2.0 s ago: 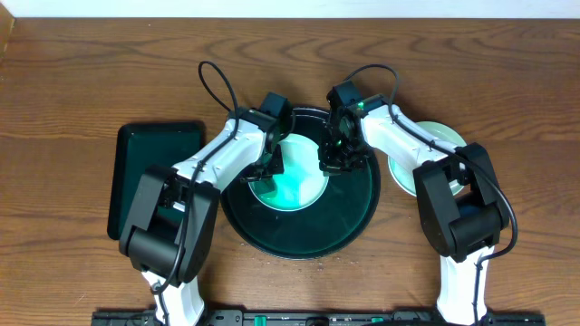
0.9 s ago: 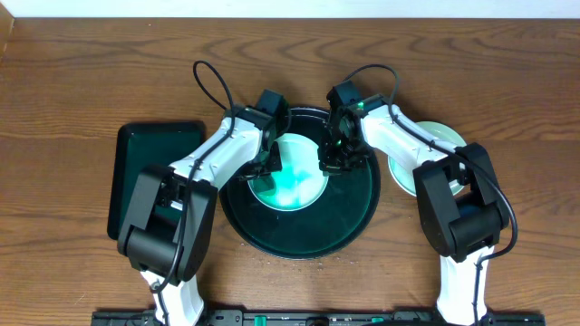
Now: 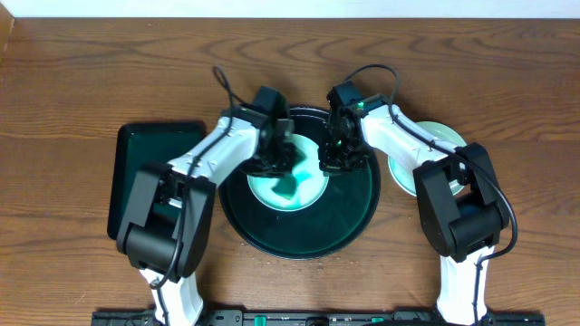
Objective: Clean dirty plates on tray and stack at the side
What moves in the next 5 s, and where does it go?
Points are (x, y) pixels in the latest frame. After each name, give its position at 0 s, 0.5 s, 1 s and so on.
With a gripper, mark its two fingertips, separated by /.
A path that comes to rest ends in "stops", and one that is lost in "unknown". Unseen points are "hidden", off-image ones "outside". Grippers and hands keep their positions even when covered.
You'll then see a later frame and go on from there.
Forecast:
mint green plate: (288, 172) (288, 172) (291, 167) (292, 150) (301, 135) (299, 141) (331, 143) (401, 136) (428, 159) stops
green sponge: (288, 177) (240, 163) (189, 148) (170, 150) (162, 150) (162, 150) (162, 151) (162, 153) (163, 156) (166, 165) (168, 174)
robot's left gripper: (285, 172)/(287, 172) (237, 152)/(239, 152) (183, 138)/(185, 137) (153, 141)/(156, 140) (154, 140)/(156, 139) (154, 140)/(156, 139) (154, 140)/(156, 139) (155, 144)/(157, 143) (155, 146)/(158, 145) (166, 167)/(169, 166) (152, 170)/(184, 168)
robot's right gripper: (327, 173)/(327, 173) (326, 173)/(326, 173) (329, 160)/(329, 160) (329, 129)/(329, 129) (325, 125)/(325, 125) (324, 133)/(324, 133) (366, 127)/(366, 127) (465, 156)/(465, 156) (450, 168)/(471, 176) (437, 129)/(481, 141) (426, 133)/(471, 142)

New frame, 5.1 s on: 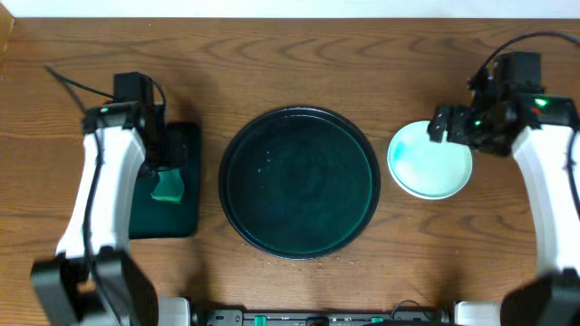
robot's right gripper: (430, 128)/(476, 137) (477, 112)/(540, 119) (497, 131)/(568, 138) (462, 155)/(521, 158) (438, 181)/(488, 184) stops

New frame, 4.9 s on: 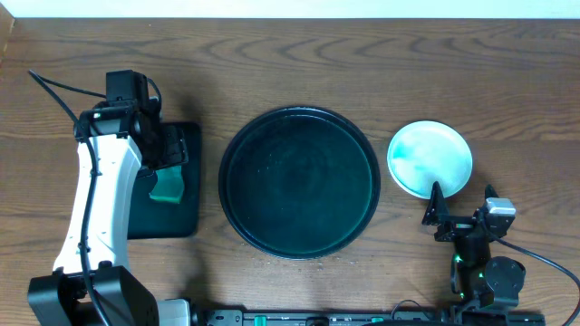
robot's left gripper: (148, 159)/(181, 153) (148, 159)/(181, 153) (148, 159)/(181, 153) (148, 159)/(181, 153) (135, 129)/(171, 122) (131, 140)/(168, 134) (147, 179)/(182, 173) (145, 191)/(180, 183) stops

